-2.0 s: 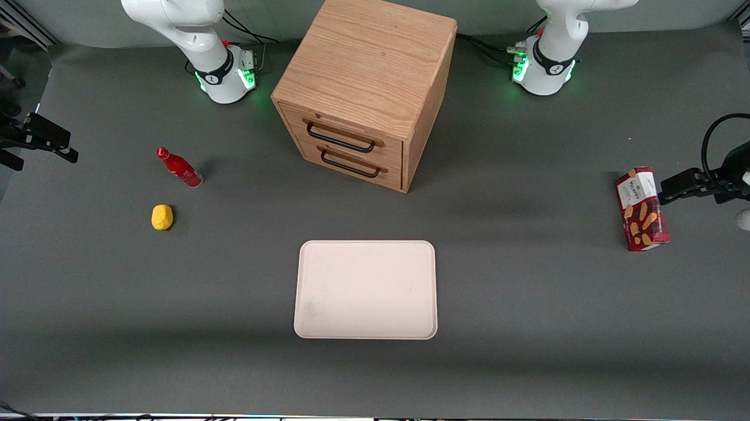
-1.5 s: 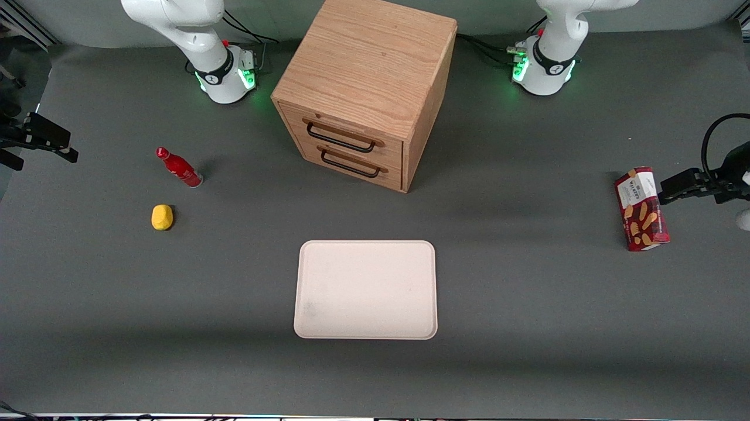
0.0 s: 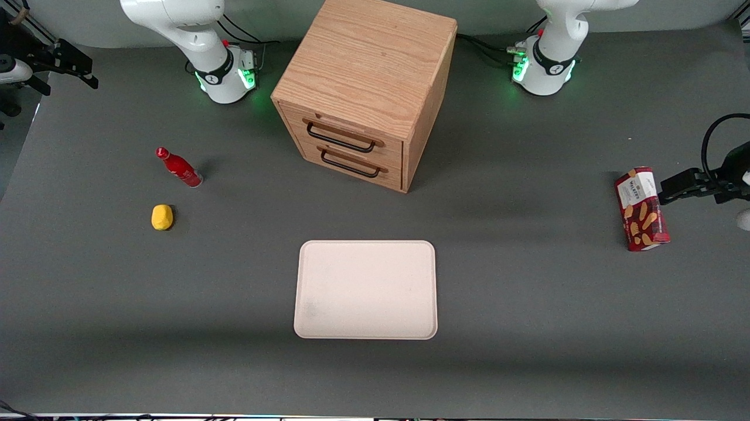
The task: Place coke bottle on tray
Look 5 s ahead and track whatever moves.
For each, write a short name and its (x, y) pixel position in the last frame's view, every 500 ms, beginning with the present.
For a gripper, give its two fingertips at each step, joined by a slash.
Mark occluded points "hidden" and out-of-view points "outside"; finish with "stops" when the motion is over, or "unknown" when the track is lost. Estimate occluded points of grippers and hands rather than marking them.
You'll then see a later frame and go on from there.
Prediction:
gripper: (52, 93)/(96, 86) (64, 105)/(105, 99) (82, 120)/(121, 113) (107, 138)/(143, 132) (132, 151)/(165, 145) (142, 163)/(173, 158) (141, 167)/(170, 161) (147, 167)/(177, 162) (152, 164)/(181, 160) (154, 163)/(182, 159) (165, 162)/(177, 161)

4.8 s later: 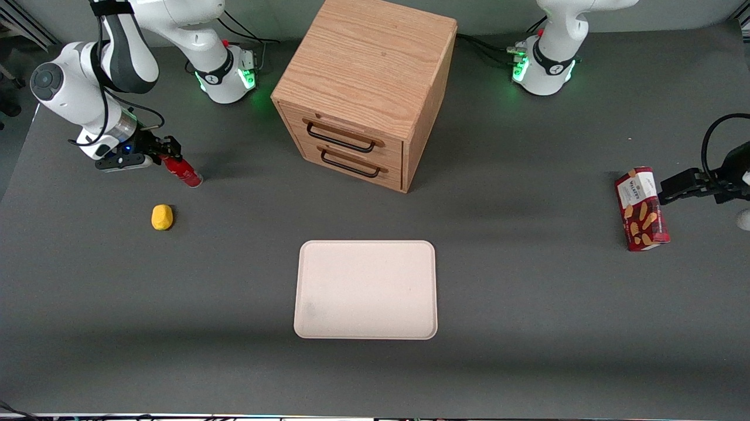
red coke bottle: (180, 168) (183, 168) (173, 165) (147, 163) (110, 151) (89, 145) (85, 147) (140, 184) (216, 198) (262, 210) (290, 228)
gripper: (161, 162)/(180, 159) (165, 162)/(175, 161) (156, 161)/(167, 159) (129, 158)/(141, 156) (84, 142)/(98, 141) (36, 118)/(52, 116) (47, 136)/(63, 133) (109, 175)/(126, 173) (186, 191)/(202, 190) (253, 203)/(269, 205) (265, 217)/(280, 219)

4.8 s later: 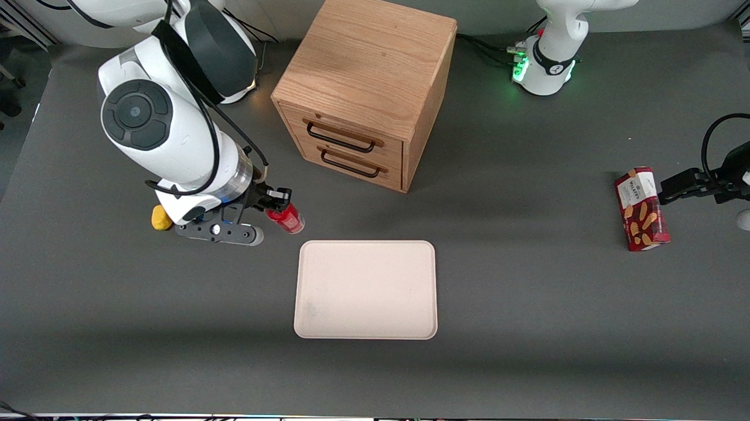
red coke bottle: (285, 216) (295, 241) (302, 264) (309, 273) stops
gripper: (264, 206)/(279, 208) (275, 234)/(289, 236) (284, 258)/(297, 260) (295, 267)/(308, 268) (298, 270)/(311, 272) (298, 272)/(310, 274) (296, 272)/(312, 274) (285, 270)/(321, 275) (282, 270)/(318, 274) (254, 232)/(295, 237) (176, 178)/(222, 179)

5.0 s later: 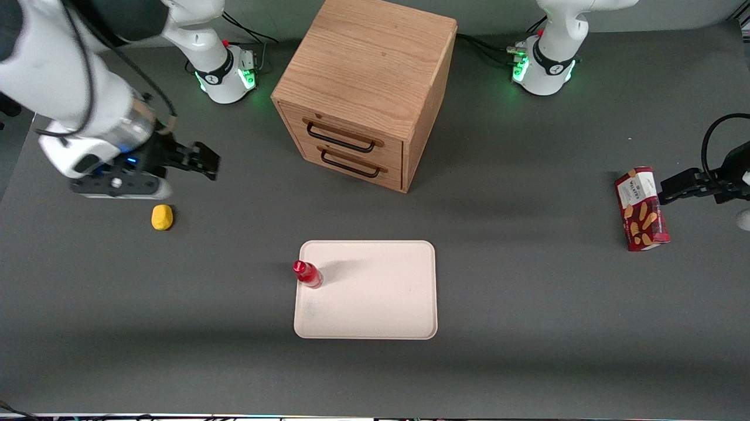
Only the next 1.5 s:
gripper: (166, 175)/(213, 175) (84, 169)/(130, 164) (43, 176)/(89, 172) (42, 176)/(89, 171)

